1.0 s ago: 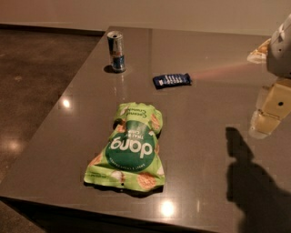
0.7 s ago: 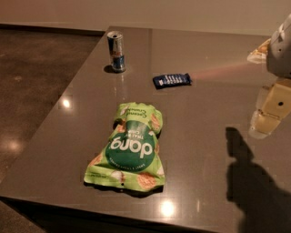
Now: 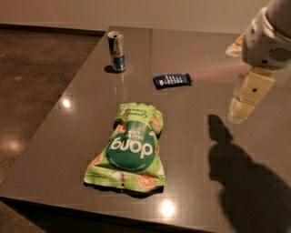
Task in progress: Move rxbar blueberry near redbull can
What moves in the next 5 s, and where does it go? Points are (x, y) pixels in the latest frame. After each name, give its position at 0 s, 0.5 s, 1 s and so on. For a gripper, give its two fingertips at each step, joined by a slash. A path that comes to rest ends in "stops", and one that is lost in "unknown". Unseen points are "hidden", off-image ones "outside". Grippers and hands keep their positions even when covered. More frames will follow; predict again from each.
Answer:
dark blue rxbar blueberry bar: (172, 81) (172, 81) (172, 81) (172, 81) (172, 81) (172, 81) (172, 81) (172, 81) (172, 81) (171, 81) (165, 81)
robot gripper: (234, 121)/(227, 52) (217, 107)/(213, 48) (205, 96)/(204, 46) (196, 94)/(197, 50) (187, 95)/(190, 55) (183, 95)/(185, 57) (181, 95)/(182, 59) (178, 93)/(179, 61) (176, 90)/(176, 69) (175, 84)/(175, 75) (169, 83)/(170, 75)

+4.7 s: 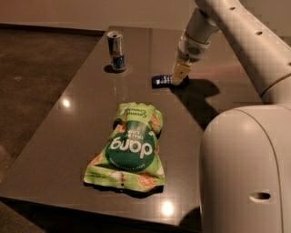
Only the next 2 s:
dark blue rxbar blueberry bar: (170, 81) (162, 81) (152, 81) (143, 80) (137, 78)
robot gripper: (175, 84)/(175, 75) (167, 82)/(167, 74) (157, 81)/(157, 74) (147, 80)/(148, 73) (141, 76)/(142, 71)

